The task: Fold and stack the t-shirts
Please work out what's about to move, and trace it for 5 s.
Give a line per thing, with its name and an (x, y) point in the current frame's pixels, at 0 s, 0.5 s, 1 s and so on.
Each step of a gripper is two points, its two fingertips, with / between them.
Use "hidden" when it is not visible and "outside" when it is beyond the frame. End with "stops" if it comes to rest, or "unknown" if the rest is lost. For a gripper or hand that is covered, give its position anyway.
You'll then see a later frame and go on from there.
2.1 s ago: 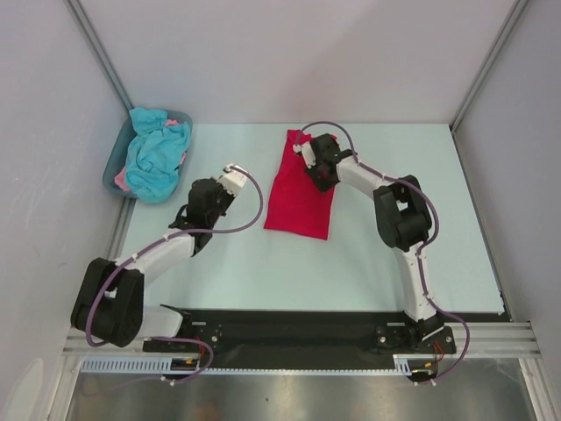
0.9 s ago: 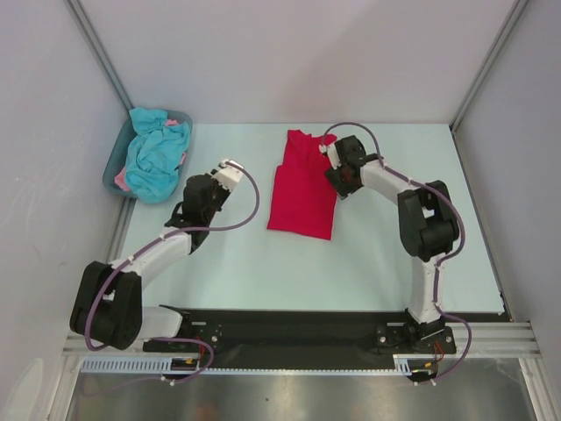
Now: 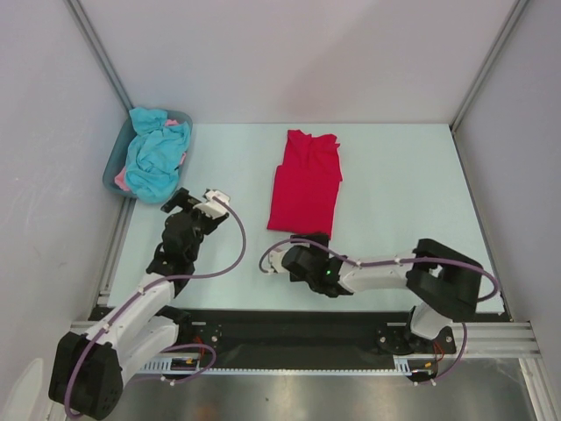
red t-shirt: (305, 186) (305, 186) (305, 189) (306, 194) (303, 211) (302, 214) (301, 205) (303, 201) (305, 198) stops
robot's right gripper: (316, 257)/(317, 233) (298, 245)/(299, 223) (307, 229)/(308, 220) (301, 237)/(301, 237) (300, 250)/(300, 250) (300, 246)/(300, 246) (297, 194)/(297, 194) (311, 180)/(311, 180) (316, 172)/(316, 172) (318, 170)/(319, 170) (322, 170)/(330, 149)

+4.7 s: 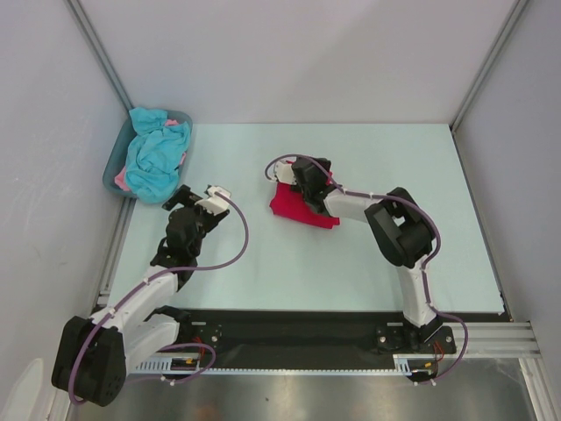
robot's left gripper: (179, 190)/(205, 204) (178, 189)/(205, 203) (177, 189)/(205, 203) (177, 189)/(205, 203) (156, 190)/(186, 199) (155, 190)/(186, 198) (152, 191)/(183, 197) stops
robot's right gripper: (319, 177)/(324, 159) (322, 161)/(331, 140) (321, 165)/(331, 141) (317, 169)/(317, 168) (303, 198)/(303, 198) (302, 203)/(302, 203) (294, 194)/(294, 194) (286, 206)/(286, 206) (289, 202)/(289, 202) (316, 175)/(316, 175) (313, 197)/(313, 197)

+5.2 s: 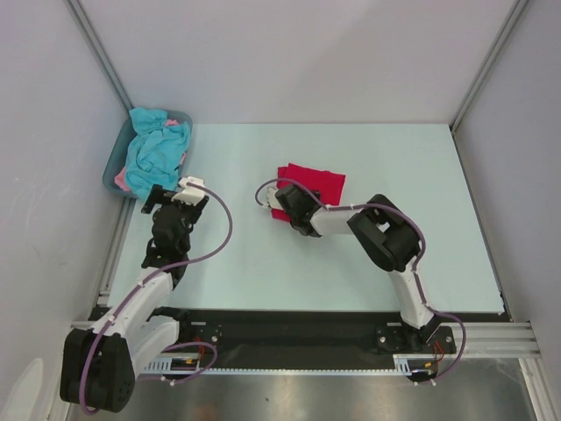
red t-shirt: (309, 196) (309, 196) (309, 196) (309, 196) (309, 196) (309, 196) (323, 189) (348, 178) (378, 163) (400, 156) (421, 155)
robot's left gripper: (153, 190)/(185, 197) (192, 186)/(216, 203) (207, 201)/(207, 201) (197, 203)/(197, 203) (194, 203)/(199, 205) (193, 201)/(198, 204) (192, 201)/(198, 204) (191, 201)/(197, 204) (189, 202)/(195, 205) (187, 202)/(193, 205) (185, 198)/(191, 201)
robot's right gripper: (315, 197)/(316, 190) (326, 155)/(349, 134) (302, 196)/(302, 196) (276, 228)/(277, 226) (300, 240)/(301, 217) (305, 227)/(305, 208) (311, 213)/(311, 213) (355, 195)/(355, 195) (384, 173)/(384, 173) (413, 166)/(413, 166) (436, 167)/(436, 167)

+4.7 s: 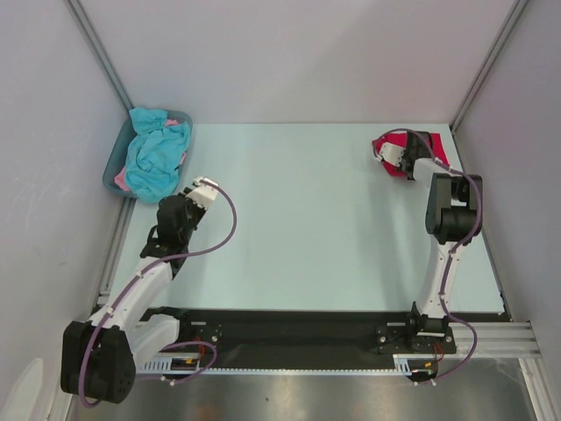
red t-shirt: (411, 155) (429, 154) (441, 150) (443, 144) stops
robot's right gripper: (426, 167)/(426, 167) (447, 170)/(447, 169) (449, 168)/(449, 168) (451, 156)/(451, 155) (449, 158)/(460, 139) (438, 181)/(448, 167) (448, 138)/(448, 138) (439, 154)/(439, 154) (429, 164)/(429, 164) (445, 127)/(445, 127) (433, 143)/(433, 143)

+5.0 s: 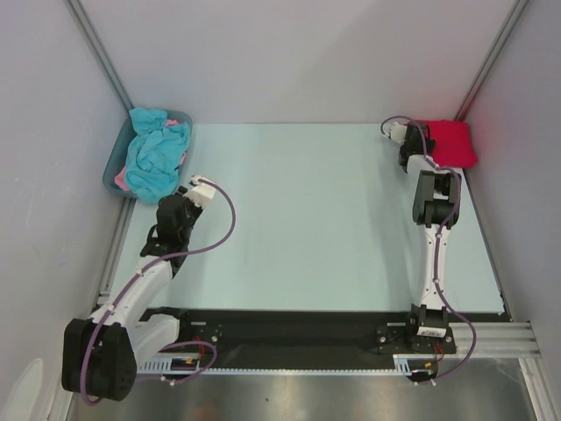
robot's right gripper: (432, 144)/(432, 144) (422, 145)/(422, 145) (412, 139)/(412, 139) (396, 144)/(396, 144) (392, 155)/(392, 155) (398, 150)/(398, 150) (415, 148)/(415, 148) (397, 163)/(397, 163) (376, 153)/(388, 149) (372, 161)/(400, 152) (363, 174)/(392, 165)

